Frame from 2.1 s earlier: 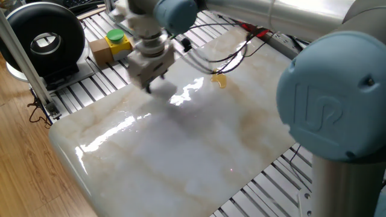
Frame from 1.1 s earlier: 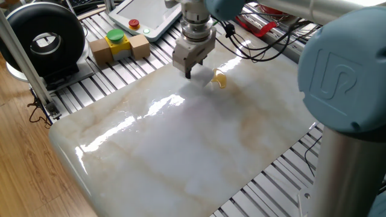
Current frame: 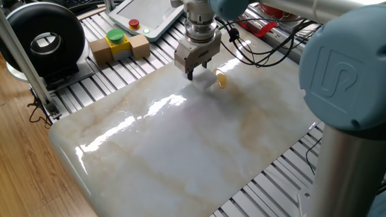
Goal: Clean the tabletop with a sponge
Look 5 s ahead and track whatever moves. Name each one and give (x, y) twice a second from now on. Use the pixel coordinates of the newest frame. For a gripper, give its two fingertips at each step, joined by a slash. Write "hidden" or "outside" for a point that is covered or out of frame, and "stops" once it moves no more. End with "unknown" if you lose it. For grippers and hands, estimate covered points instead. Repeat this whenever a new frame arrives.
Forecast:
white sponge: (201, 78) (200, 78) (201, 81) (201, 82) (200, 84) (201, 86) (202, 87) (203, 87) (204, 87) stops
gripper: (197, 74)/(198, 73) (196, 74)/(198, 73) (196, 76)/(198, 75) (196, 78)/(198, 77) (196, 79)/(197, 78) (198, 83)/(199, 82) (199, 84)/(201, 83) (200, 84)/(202, 83) (201, 84)/(203, 83) (203, 83)/(204, 82) (204, 82)/(206, 81)

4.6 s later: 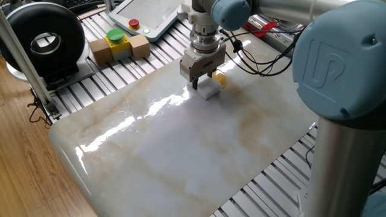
white sponge: (206, 87) (207, 86) (208, 85) (209, 85) (210, 84) (211, 84) (213, 83) (215, 81) (217, 80) (219, 79) (220, 79)
gripper: (203, 83)/(204, 82) (204, 82)/(205, 81) (205, 82)/(207, 81) (206, 81)/(208, 80) (207, 80)/(209, 80) (208, 80)/(210, 79) (210, 79)/(211, 78) (211, 78)/(213, 77) (214, 76)/(215, 75) (217, 75)/(218, 74) (217, 75)/(218, 74)

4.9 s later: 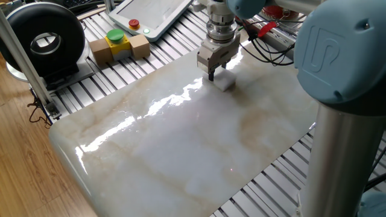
white sponge: (221, 78) (218, 80) (214, 82) (213, 82) (214, 82) (215, 81) (217, 80) (219, 79) (221, 78) (224, 77) (226, 76)
gripper: (217, 75)/(219, 74) (215, 76)/(216, 75) (210, 78)/(212, 77) (208, 79)/(210, 78) (209, 79)/(211, 78) (211, 78)/(212, 77) (213, 77)/(214, 76) (215, 76)/(217, 75) (217, 75)/(219, 74) (219, 74)/(221, 73) (222, 72)/(223, 71)

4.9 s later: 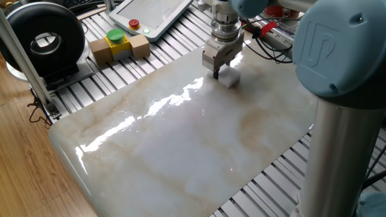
white sponge: (226, 76) (229, 75) (233, 73) (238, 71) (240, 68) (235, 61) (230, 54) (214, 58) (198, 67) (195, 70) (197, 66)
gripper: (222, 72)/(223, 71) (226, 70)/(227, 69) (230, 69)/(231, 68) (234, 67)/(236, 66) (239, 65)/(240, 63) (241, 54)/(242, 53) (227, 47)/(228, 46) (202, 56)/(204, 55) (190, 67)/(191, 66) (190, 67)/(192, 66) (193, 61)/(195, 59)

